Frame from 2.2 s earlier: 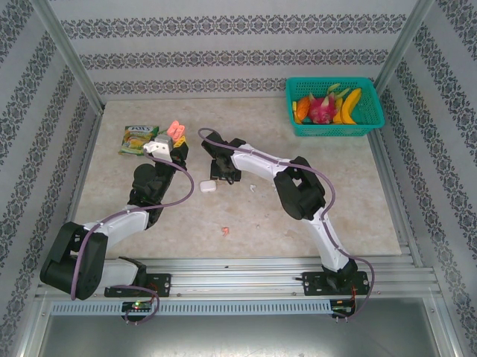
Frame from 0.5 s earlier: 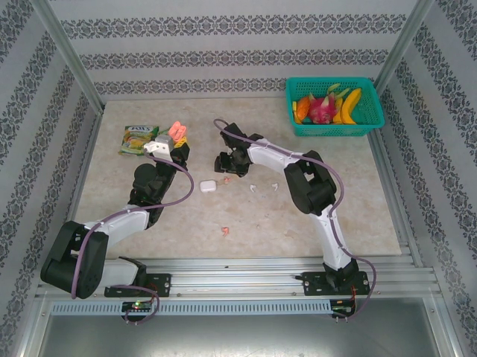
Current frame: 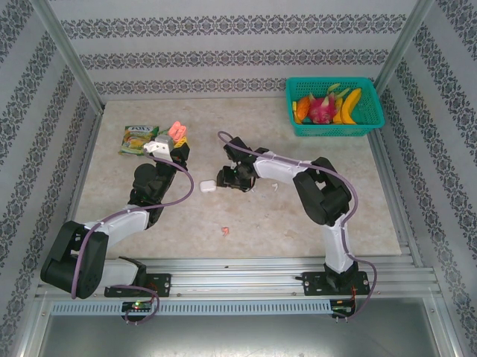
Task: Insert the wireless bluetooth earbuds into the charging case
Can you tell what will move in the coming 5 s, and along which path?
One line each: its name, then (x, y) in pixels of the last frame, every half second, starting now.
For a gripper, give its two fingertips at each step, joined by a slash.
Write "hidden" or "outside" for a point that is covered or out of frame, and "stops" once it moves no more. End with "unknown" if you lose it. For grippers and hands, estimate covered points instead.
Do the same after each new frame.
robot's right gripper: (221, 185)/(232, 187) (224, 174)/(236, 174) (225, 178)/(237, 176) (223, 180)/(233, 177) (223, 181)/(231, 177) (226, 181)/(232, 179) (225, 180)/(233, 179) (227, 180)/(237, 179) (227, 181)/(236, 177) stops

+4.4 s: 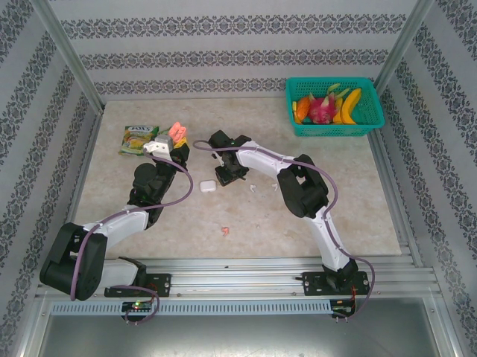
pink charging case: (177, 132) (177, 132) (177, 132) (177, 132) (177, 131) (177, 131) (178, 131) (182, 132) (192, 138) (202, 142) (209, 139)
robot's left gripper: (179, 138)/(184, 139) (179, 137)/(184, 138) (179, 137)/(184, 138) (179, 137)/(184, 138) (179, 137)/(184, 138) (179, 137)/(184, 138) (179, 136)/(184, 137) (184, 137)/(189, 138) (192, 143)/(196, 145) (203, 147)/(207, 149) (219, 142)/(223, 145)
robot's right gripper: (226, 181)/(235, 176) (226, 180)/(234, 175) (226, 180)/(233, 175) (226, 180)/(233, 176) (227, 180)/(233, 176) (228, 181)/(233, 177) (231, 181)/(235, 178) (235, 167)/(240, 165) (240, 168)/(245, 168) (244, 144)/(249, 146) (242, 124)/(246, 127)

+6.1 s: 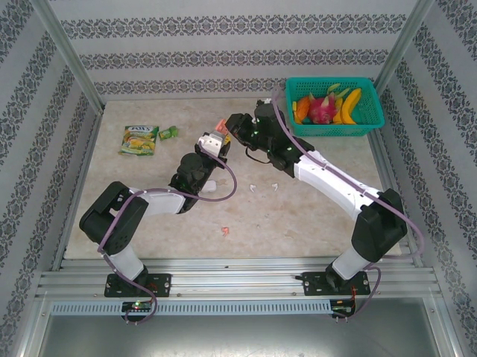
pink charging case: (223, 128) (224, 129) (224, 130) (225, 131) (226, 132) (227, 132) (230, 131) (233, 130) (218, 132) (200, 129) (189, 128)
pink earbud: hidden hidden hidden hidden hidden hidden hidden hidden (223, 132) (204, 129) (194, 128)
robot's left gripper: (222, 134)/(227, 136) (222, 133)/(227, 135) (224, 134)/(229, 136) (225, 135)/(230, 137) (225, 136)/(230, 139) (226, 137)/(231, 140) (226, 134)/(231, 137) (234, 136)/(238, 139) (219, 137)/(223, 140) (201, 135)/(205, 137) (179, 133)/(184, 134)
robot's right gripper: (228, 122)/(231, 126) (223, 125)/(226, 129) (221, 124)/(225, 128) (224, 126)/(227, 130) (223, 125)/(228, 131) (223, 124)/(229, 132) (232, 129)/(239, 137) (240, 128)/(249, 137) (254, 139)/(266, 147) (233, 202)/(247, 204) (219, 220)/(233, 222)

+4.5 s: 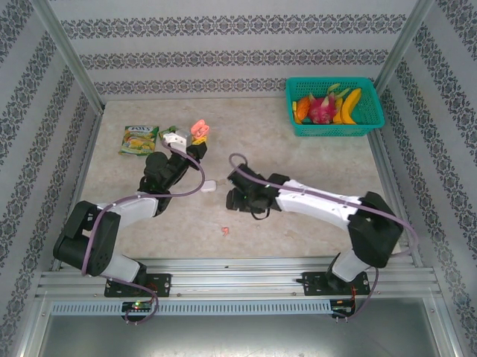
pink charging case: (200, 129) (189, 128) (178, 128) (167, 127) (167, 127) (167, 127) (168, 127) (171, 129) (182, 132) (199, 132) (215, 132)
pink earbud: (204, 129) (194, 128) (183, 127) (172, 126) (172, 125) (172, 125) (173, 126) (177, 129) (188, 132) (204, 133) (221, 134)
pink earbud: (225, 231) hidden hidden hidden hidden hidden hidden hidden hidden hidden (242, 170)
robot's left gripper: (201, 135)/(205, 137) (179, 133)/(184, 135) (170, 133)/(174, 134) (169, 133)/(173, 133) (168, 132)/(173, 133) (169, 132)/(173, 133) (170, 133)/(174, 133) (172, 135)/(177, 135) (183, 138)/(187, 139) (200, 133)/(203, 135) (219, 134)/(222, 137)
robot's right gripper: (233, 203)/(247, 205) (219, 220)/(233, 222) (219, 224)/(232, 225) (222, 227)/(233, 228) (222, 228)/(232, 229) (222, 228)/(230, 229) (225, 228)/(231, 228) (235, 208)/(243, 208) (241, 166)/(249, 166) (237, 124)/(245, 124) (229, 113)/(236, 111)

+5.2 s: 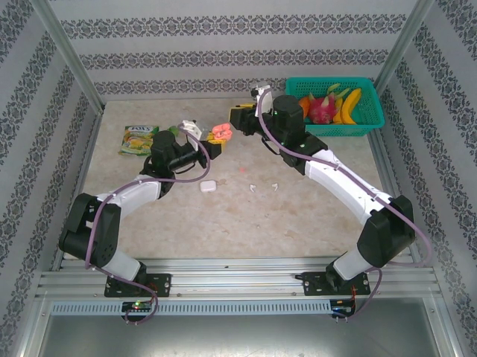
pink charging case: (221, 132) (213, 134) (206, 138) (202, 138) (201, 138) (199, 139) (198, 140) (197, 140) (196, 140) (194, 138) (191, 137)
pink earbud: (227, 134) (218, 135) (211, 138) (207, 139) (206, 139) (205, 139) (203, 141) (202, 140) (202, 140) (199, 138) (196, 137)
pink earbud: (242, 170) (265, 227) (265, 227) hidden hidden (251, 217) (251, 217) (251, 217) hidden (248, 223) hidden
robot's left gripper: (222, 137)/(225, 141) (213, 139)/(217, 142) (206, 144)/(210, 146) (202, 144)/(207, 147) (201, 145)/(205, 148) (201, 145)/(205, 148) (200, 147)/(204, 150) (198, 146)/(202, 149) (198, 146)/(202, 149) (195, 144)/(199, 147) (190, 143)/(195, 146)
robot's right gripper: (230, 110)/(237, 108) (245, 128)/(253, 129) (253, 192)/(267, 195) (255, 230)/(270, 232) (254, 232)/(269, 233) (244, 208)/(258, 210) (247, 216)/(262, 217) (243, 213)/(258, 213) (237, 225)/(251, 224) (243, 218)/(259, 218) (241, 220)/(256, 221)

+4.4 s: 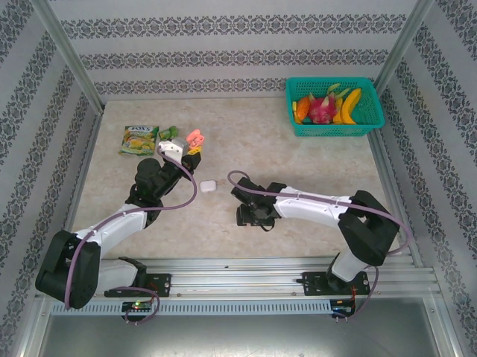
pink charging case: (195, 138) (191, 137) (189, 136) (189, 136) (190, 137) (190, 137) (190, 137) (190, 138) (192, 138) (195, 139) (206, 139)
pink earbud: (200, 138) (196, 137) (194, 136) (194, 136) (195, 137) (195, 137) (195, 137) (196, 138) (197, 138) (200, 139) (212, 141)
robot's left gripper: (195, 145)/(200, 147) (191, 143)/(196, 145) (189, 142)/(194, 144) (190, 143)/(195, 145) (190, 143)/(195, 145) (191, 144)/(196, 146) (191, 144)/(196, 146) (191, 144)/(195, 146) (191, 144)/(196, 146) (195, 143)/(199, 146) (207, 146)/(211, 149)
robot's right gripper: (244, 220)/(260, 220) (242, 220)/(257, 221) (242, 222)/(254, 223) (243, 221)/(254, 223) (244, 220)/(253, 222) (244, 220)/(252, 221) (245, 220)/(251, 221) (245, 219)/(251, 220) (246, 216)/(253, 216) (250, 192)/(257, 193) (254, 146)/(261, 146)

